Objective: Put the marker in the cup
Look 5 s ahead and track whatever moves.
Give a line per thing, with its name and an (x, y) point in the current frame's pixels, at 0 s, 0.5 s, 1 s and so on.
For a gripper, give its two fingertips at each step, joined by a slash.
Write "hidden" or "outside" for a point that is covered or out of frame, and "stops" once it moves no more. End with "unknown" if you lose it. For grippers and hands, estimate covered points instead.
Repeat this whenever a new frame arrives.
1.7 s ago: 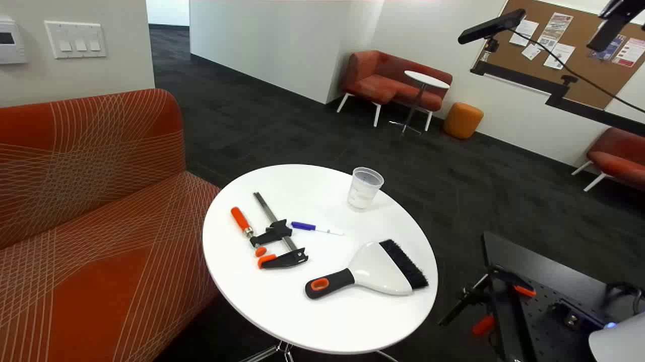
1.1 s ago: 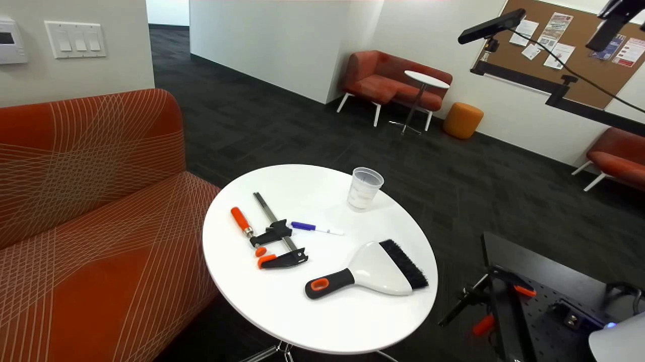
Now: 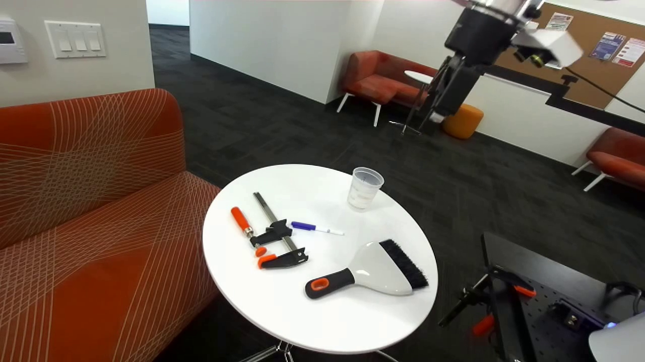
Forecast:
white marker with purple cap: (316, 228) (316, 228) (316, 228) (316, 228) (316, 228) (316, 228) (316, 228) (316, 228) (315, 226) (314, 224) (314, 211)
gripper: (421, 115)/(424, 132) (385, 141)/(384, 162) (380, 142)/(378, 162) (355, 156)/(353, 176) (332, 179)/(330, 198) (319, 196)/(317, 217) (314, 203)/(313, 224) (312, 209)/(311, 230) (311, 217)/(310, 234) (308, 223)/(308, 228) (302, 208)/(300, 212)

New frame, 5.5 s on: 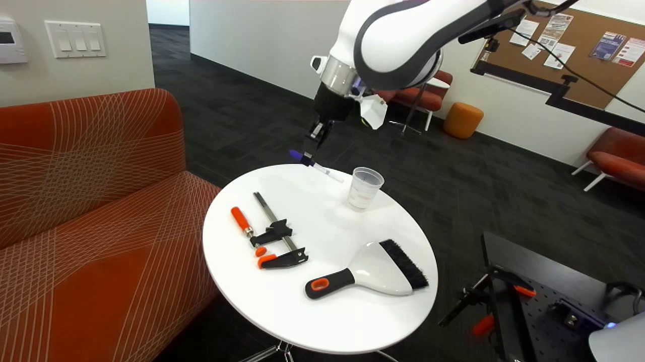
white marker with purple cap: (315, 166) (324, 153) (322, 146) (324, 142) (333, 134) (344, 132) (356, 133) (367, 134) (367, 147) (367, 160) (366, 173)
gripper: (307, 161)/(305, 164) (315, 142)/(312, 145) (314, 139)/(311, 142) (316, 132)/(312, 134) (331, 124)/(326, 125) (343, 118)/(337, 119) (357, 122)/(351, 122) (371, 124)/(366, 123) (372, 130)/(367, 129) (373, 140)/(368, 139) (373, 150)/(368, 149)

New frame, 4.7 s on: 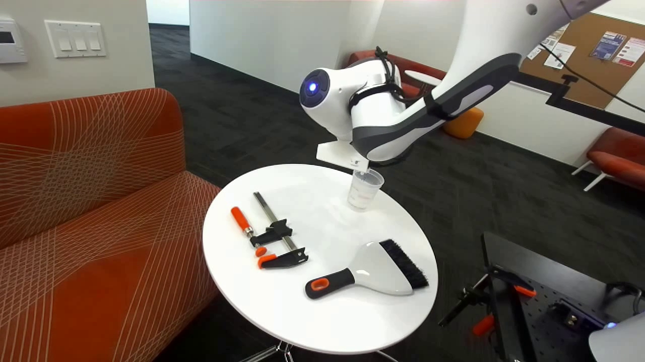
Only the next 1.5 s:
white marker with purple cap: (367, 167) (366, 178) (366, 183) (367, 187)
gripper: (374, 144)/(368, 143) (373, 155)/(368, 154) (376, 161)/(364, 160) (380, 151)/(354, 145)

